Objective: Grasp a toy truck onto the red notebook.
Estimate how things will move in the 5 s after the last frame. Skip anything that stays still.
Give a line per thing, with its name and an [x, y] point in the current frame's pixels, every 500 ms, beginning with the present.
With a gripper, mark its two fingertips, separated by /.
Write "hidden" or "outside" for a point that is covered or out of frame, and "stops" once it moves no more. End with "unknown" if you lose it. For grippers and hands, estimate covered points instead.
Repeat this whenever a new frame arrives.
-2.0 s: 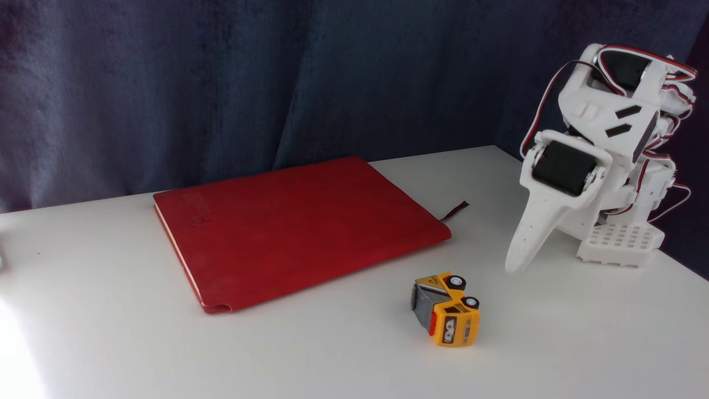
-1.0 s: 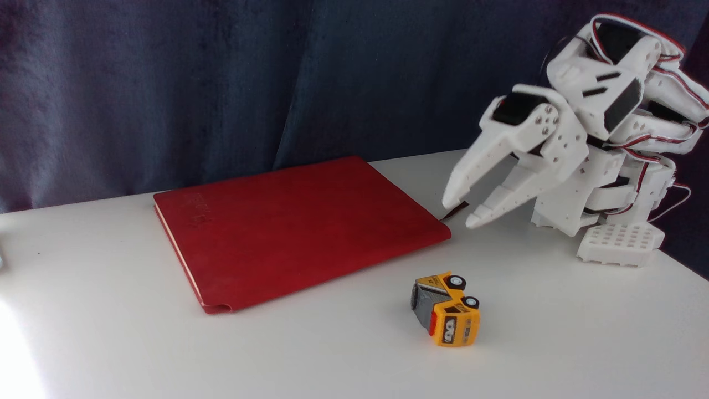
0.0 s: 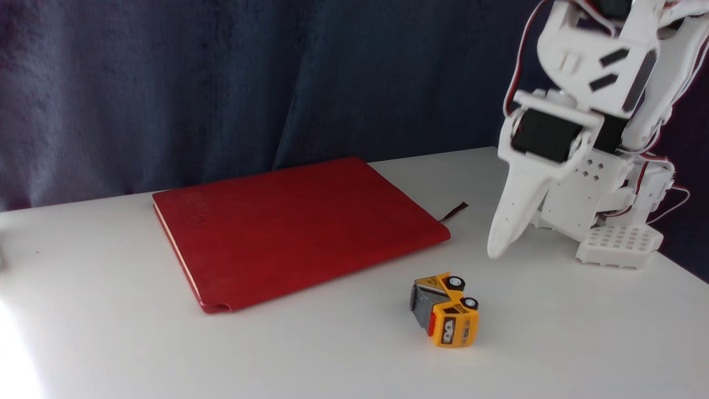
yellow toy truck: [445, 310] [445, 310] [445, 310] [445, 310] [443, 310] [443, 308] [452, 301] [462, 295] [427, 255] [391, 215] [356, 175]
gripper: [506, 244]/[498, 249] [427, 219]/[408, 214] [445, 250]/[423, 252] [489, 304]/[468, 314] [481, 305]/[453, 322] [468, 293]/[441, 309] [483, 304]/[461, 322] [488, 305]/[478, 316] [496, 261]/[488, 270] [421, 181]/[411, 186] [369, 182]/[357, 187]

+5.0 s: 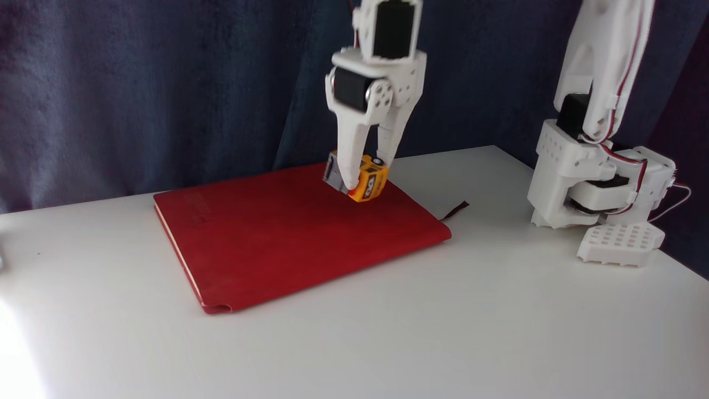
yellow toy truck: [356, 175] [338, 191] [337, 187] [340, 191] stops
gripper: [369, 182]/[357, 187] [353, 198]/[340, 204] [351, 191]/[334, 200] [350, 188]/[330, 198] [367, 186]/[347, 198] [400, 167]/[390, 171] [441, 210]/[439, 210] [462, 242]/[462, 242] [463, 242]/[463, 242] [468, 251]/[468, 251] [459, 246]/[458, 245]

